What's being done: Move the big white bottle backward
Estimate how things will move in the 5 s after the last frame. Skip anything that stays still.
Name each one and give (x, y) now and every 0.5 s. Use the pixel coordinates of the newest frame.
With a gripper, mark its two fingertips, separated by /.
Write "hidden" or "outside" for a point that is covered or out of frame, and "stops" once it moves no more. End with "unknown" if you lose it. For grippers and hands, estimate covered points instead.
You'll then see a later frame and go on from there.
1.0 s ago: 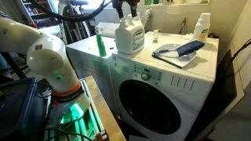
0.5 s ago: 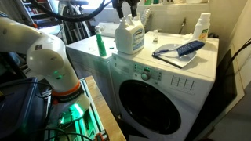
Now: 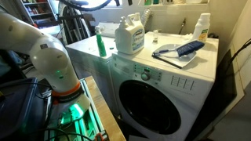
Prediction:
big white detergent bottle: (130, 35) (130, 35) (130, 35) (130, 35) (130, 35) (130, 33) (130, 32) (139, 30) (144, 30) (145, 29) (146, 28)
small clear bottle: (156, 36) (156, 36) (156, 36) (156, 36) (156, 36) (156, 36) (156, 36) (158, 36) (162, 36) stops
gripper: (131, 5)/(120, 6) (132, 10)/(122, 11) (132, 10)/(122, 10) (136, 17)/(129, 17) (137, 20)/(133, 20) (135, 21)/(134, 21) (134, 19)/(134, 19) (146, 17)/(146, 17) (151, 17)/(150, 17) (151, 16)/(150, 17) (152, 15)/(152, 16)

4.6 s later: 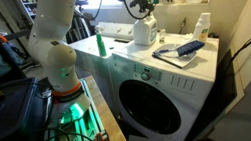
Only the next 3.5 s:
gripper: (151, 16)/(150, 17) (153, 15)/(152, 16) (153, 15)/(152, 16) (153, 16)/(153, 16) (154, 15)/(154, 15) (155, 15)/(154, 15) (154, 8)/(150, 9) outside

